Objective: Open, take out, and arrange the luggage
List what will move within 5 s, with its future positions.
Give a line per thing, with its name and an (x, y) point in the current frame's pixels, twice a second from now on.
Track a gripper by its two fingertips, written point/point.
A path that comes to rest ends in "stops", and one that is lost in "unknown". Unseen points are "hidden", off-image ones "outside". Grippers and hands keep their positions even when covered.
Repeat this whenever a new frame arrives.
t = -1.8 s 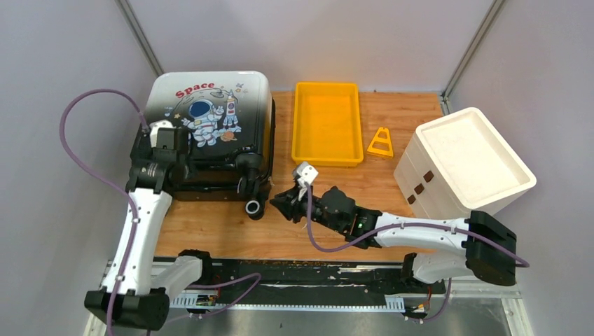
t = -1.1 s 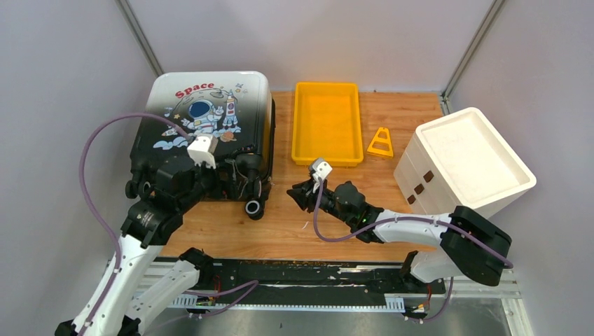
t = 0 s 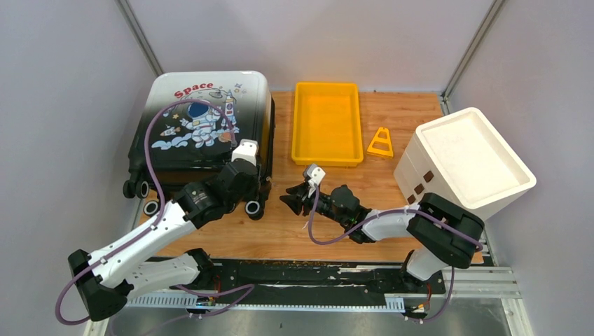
robot's left gripper: (246, 181)/(257, 183) (234, 188)/(249, 192) (230, 192)/(244, 196) (230, 193)/(244, 196) (228, 193)/(243, 197) (229, 194)/(244, 198) (229, 195)/(244, 198) (225, 201)/(240, 204) (224, 204)/(238, 208) (222, 204)/(236, 207) (203, 197)/(228, 198)
robot's right gripper: (280, 197)/(285, 191) (267, 201)/(276, 187) (256, 203)/(263, 190) (254, 200)/(259, 191) (255, 199)/(257, 197) (270, 179)/(271, 177) (276, 145)/(278, 143) (286, 121)/(288, 120) (284, 115)/(286, 114) (283, 113)/(284, 112) (302, 97)/(314, 92)

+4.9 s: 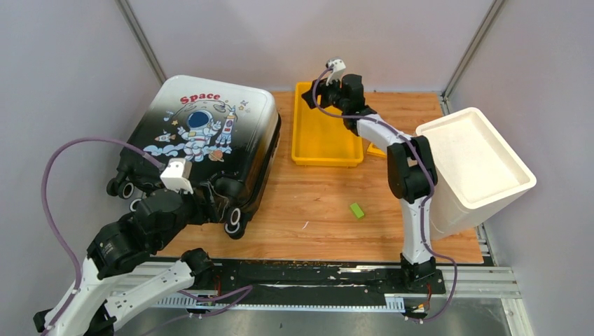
space-print suitcase: (201, 149) (201, 149) (201, 149) (201, 149) (203, 145) (205, 140) stops
robot's left gripper: (203, 197)/(228, 198) (190, 179)/(217, 172) (171, 209)/(183, 194) (173, 214)/(179, 202) (160, 211)/(166, 201) (149, 189)/(158, 181) (152, 153)/(171, 142) (181, 151)/(204, 148) (200, 169)/(221, 173) (199, 169)/(222, 172) (193, 165)/(217, 167)
robot's right gripper: (302, 96)/(315, 91) (285, 85)/(300, 85) (270, 93)/(284, 92) (264, 102)/(275, 100) (266, 105)/(274, 103) (271, 102)/(280, 100) (273, 102)/(282, 101) (268, 127)/(275, 125) (294, 110)/(301, 111) (293, 105)/(298, 106) (289, 114)/(293, 116)

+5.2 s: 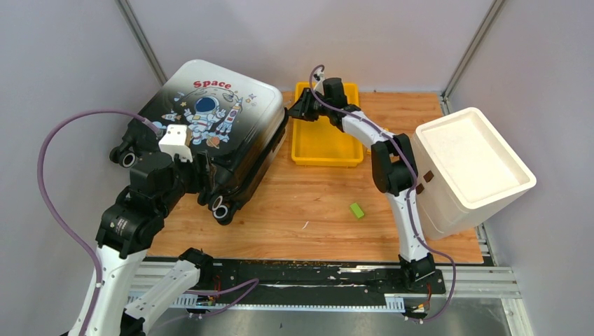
space-print suitcase: (206, 136) (206, 136) (206, 140) (205, 144) (205, 149) (206, 157) (207, 161) (207, 161) (207, 159) (216, 139) (222, 126)
robot's left gripper: (192, 165)/(216, 166) (188, 165)/(213, 165) (167, 164)/(194, 160) (155, 174)/(179, 163) (139, 197)/(156, 180) (137, 203)/(153, 186) (142, 189)/(165, 166) (152, 184)/(176, 164) (155, 182)/(175, 162) (154, 139)/(173, 124) (164, 128)/(185, 118)
robot's right gripper: (287, 114)/(291, 116) (286, 114)/(290, 116) (286, 115)/(287, 115) (288, 130)/(289, 130) (290, 144)/(291, 144) (292, 161)/(292, 161) (279, 189)/(289, 186) (277, 146)/(297, 139) (270, 141)/(283, 136) (274, 140)/(285, 136) (289, 137)/(297, 137)

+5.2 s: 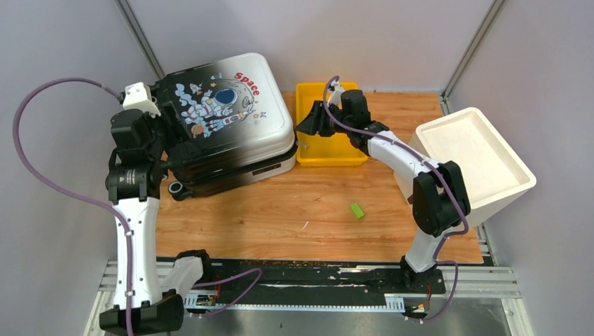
space-print suitcase: (223, 126) (223, 126) (221, 127) (211, 129) (201, 132) stops
robot's left gripper: (161, 128)/(185, 121) (192, 152)/(216, 151) (193, 164)/(216, 164) (191, 170)/(215, 171) (187, 174)/(212, 173) (189, 177)/(214, 173) (185, 175)/(210, 172) (186, 165)/(211, 163) (199, 171)/(221, 171) (215, 166)/(233, 172) (237, 169)/(249, 184)
robot's right gripper: (296, 129)/(305, 129) (300, 119)/(304, 120) (292, 134)/(296, 134) (277, 163)/(281, 161) (262, 184)/(265, 183) (268, 192)/(273, 190) (281, 199)/(289, 190) (273, 197)/(278, 185) (261, 189)/(264, 180) (269, 175)/(269, 173) (277, 165)/(278, 163)

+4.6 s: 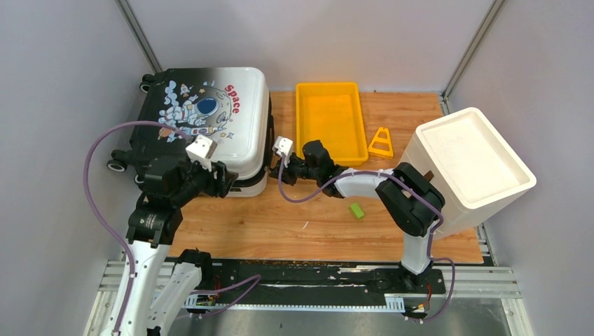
space-print suitcase: (201, 132) (204, 128) (205, 127) (206, 127) (207, 127) (208, 126) (209, 125) (208, 126) (207, 127) (204, 139) (209, 147)
robot's left gripper: (221, 165)/(238, 174) (244, 172)/(255, 188) (258, 176)/(261, 196) (260, 171)/(261, 189) (260, 174)/(261, 190) (259, 174)/(260, 190) (263, 169)/(265, 185) (263, 167)/(265, 183) (257, 178)/(257, 178) (248, 198)/(248, 198) (243, 211)/(243, 211)
robot's right gripper: (270, 173)/(271, 171) (277, 164)/(278, 163) (277, 165)/(277, 164) (278, 165)/(279, 163) (278, 165)/(279, 163) (278, 165)/(279, 164) (281, 162)/(282, 160) (282, 160)/(283, 159) (281, 163)/(282, 162) (279, 158)/(280, 157) (291, 128)/(292, 126)

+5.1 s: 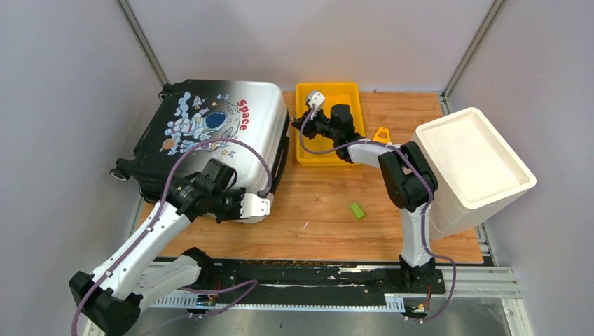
space-print suitcase: (210, 149) (212, 151) (211, 153) (218, 153) (223, 156) (220, 162) (214, 164) (211, 163) (208, 160) stops
robot's left gripper: (241, 213)/(241, 213) (235, 219)/(235, 219) (234, 220)/(234, 220) (232, 196)/(236, 228) (195, 162)/(226, 168) (162, 149)/(193, 142) (222, 138)/(248, 154) (250, 142)/(270, 163) (244, 151)/(261, 167) (239, 154)/(256, 169) (235, 144)/(257, 163)
robot's right gripper: (295, 121)/(296, 120) (296, 112)/(297, 111) (288, 108)/(289, 106) (300, 115)/(301, 113) (301, 120)/(302, 119) (300, 133)/(301, 131) (296, 141)/(297, 139) (297, 137)/(298, 136) (289, 126)/(290, 124) (285, 119)/(286, 117) (299, 88)/(307, 80)

